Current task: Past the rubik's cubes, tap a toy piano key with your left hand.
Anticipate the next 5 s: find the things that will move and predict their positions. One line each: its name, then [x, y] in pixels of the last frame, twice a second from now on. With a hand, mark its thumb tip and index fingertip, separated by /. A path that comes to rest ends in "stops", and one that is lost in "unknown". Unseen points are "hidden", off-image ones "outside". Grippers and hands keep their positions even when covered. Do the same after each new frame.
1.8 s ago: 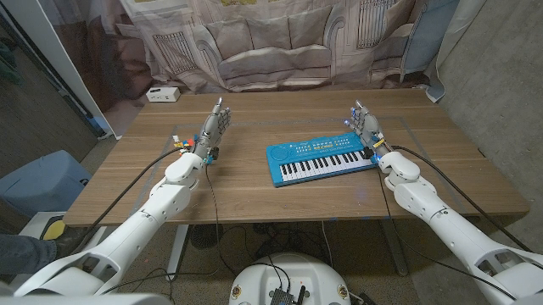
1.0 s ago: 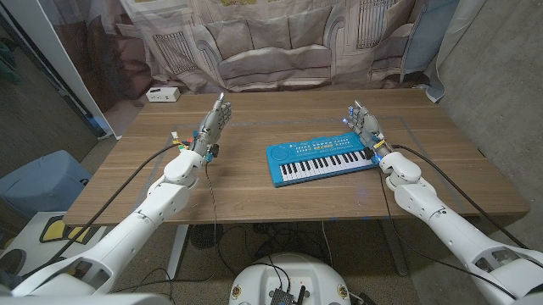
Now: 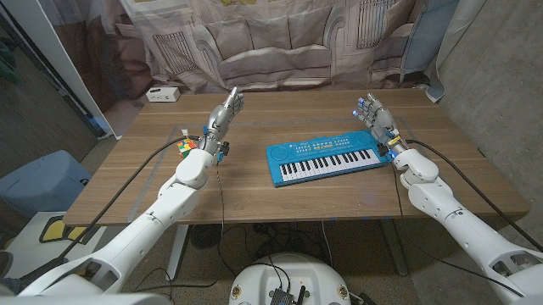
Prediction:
left hand: [236, 87]/[242, 95] [239, 87]/[245, 92] [245, 88]/[251, 93] [251, 91]/[257, 94] [259, 95]/[264, 96] [267, 100]/[271, 99] [274, 105]/[278, 101] [281, 109]/[285, 104] [288, 115]/[291, 106] [295, 123]/[295, 110] [302, 128]/[299, 115]
right hand: [369, 94]/[361, 100] [368, 94]/[359, 99] [368, 94]/[360, 99] [370, 95]/[361, 100] [370, 95]/[361, 99] [370, 95]/[362, 100] [372, 96]/[365, 101] [376, 98]/[369, 103] [378, 98]/[370, 103] stops

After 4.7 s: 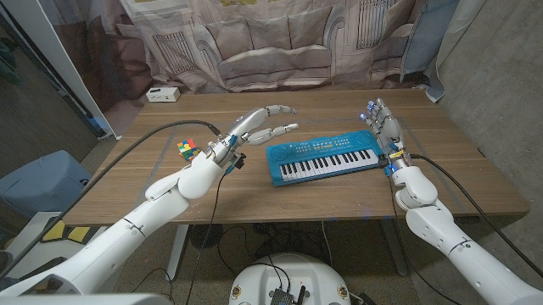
left hand: [298, 125]/[297, 112] [305, 130]/[300, 116] [312, 135]/[303, 121] [317, 139]/[304, 126] [322, 144]/[305, 132] [325, 148]/[306, 137] [329, 153]/[308, 143] [332, 157]/[312, 147] [335, 162]/[315, 152] [336, 166]/[317, 157] [337, 169]/[318, 160]
right hand: [379, 99]/[371, 103] [382, 99]/[373, 103] [384, 99]/[375, 103] [386, 99]/[376, 103] [387, 99]/[377, 103] [389, 100]/[379, 104] [390, 100]/[380, 104] [391, 100]/[380, 104] [391, 100]/[381, 104] stops

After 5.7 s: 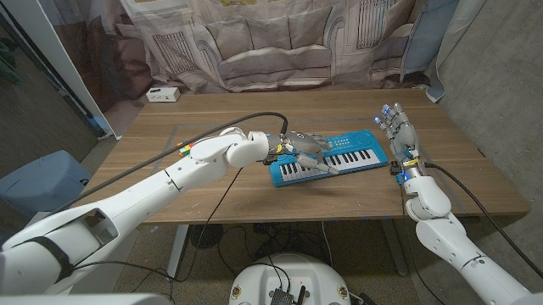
robot's left hand: [328, 167] [328, 170] [328, 172] stops

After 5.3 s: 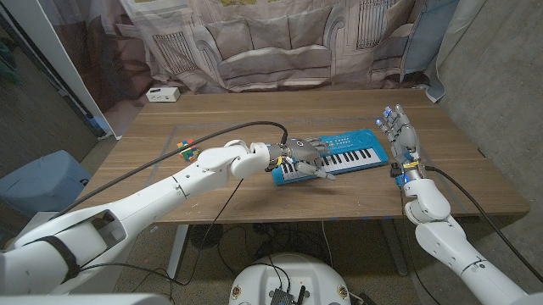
left hand: [335, 178]/[320, 169] [335, 174]/[319, 164] [334, 169]/[322, 158] [333, 165]/[329, 146] [333, 158]/[327, 136] [329, 145]/[322, 122] [323, 131]/[316, 111] [316, 119]/[307, 102] [308, 108]/[297, 94] [298, 98]/[287, 89] [288, 90]/[278, 88]
right hand: [399, 105]/[388, 108] [399, 103]/[388, 107] [399, 102]/[388, 105] [400, 101]/[389, 105] [399, 101]/[388, 105] [396, 100]/[384, 104] [392, 98]/[380, 103] [388, 97]/[374, 101] [381, 95]/[367, 100] [374, 94]/[360, 99] [369, 92]/[354, 98]

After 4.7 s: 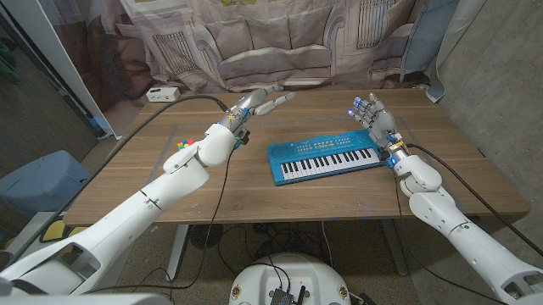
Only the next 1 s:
left hand: [294, 95]/[283, 88] [283, 87]/[275, 87] [266, 85]/[258, 88]
right hand: [372, 94]/[357, 99] [367, 91]/[352, 97] [361, 88]/[347, 93]

